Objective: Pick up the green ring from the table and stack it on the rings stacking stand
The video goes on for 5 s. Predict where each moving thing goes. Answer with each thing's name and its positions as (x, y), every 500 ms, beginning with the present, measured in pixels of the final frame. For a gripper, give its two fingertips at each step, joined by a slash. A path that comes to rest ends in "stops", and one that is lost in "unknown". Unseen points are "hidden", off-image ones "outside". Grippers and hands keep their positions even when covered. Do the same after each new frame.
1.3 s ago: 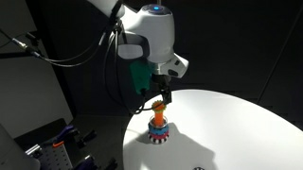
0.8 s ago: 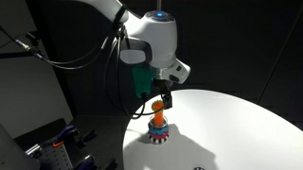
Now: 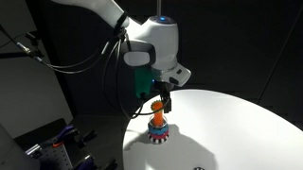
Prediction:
green ring: (158, 106) (157, 105) (157, 105) (157, 104) (158, 103) (158, 104) (158, 109) (158, 117) stops
gripper: (165, 112)/(162, 97) (165, 111)/(163, 102) (165, 111)/(164, 103) (164, 111)/(163, 102) (166, 110)/(165, 102) (166, 110)/(166, 102) (166, 112)/(166, 104) (165, 113)/(165, 101) (164, 113)/(163, 101) (161, 113)/(156, 101) (159, 111)/(150, 100)

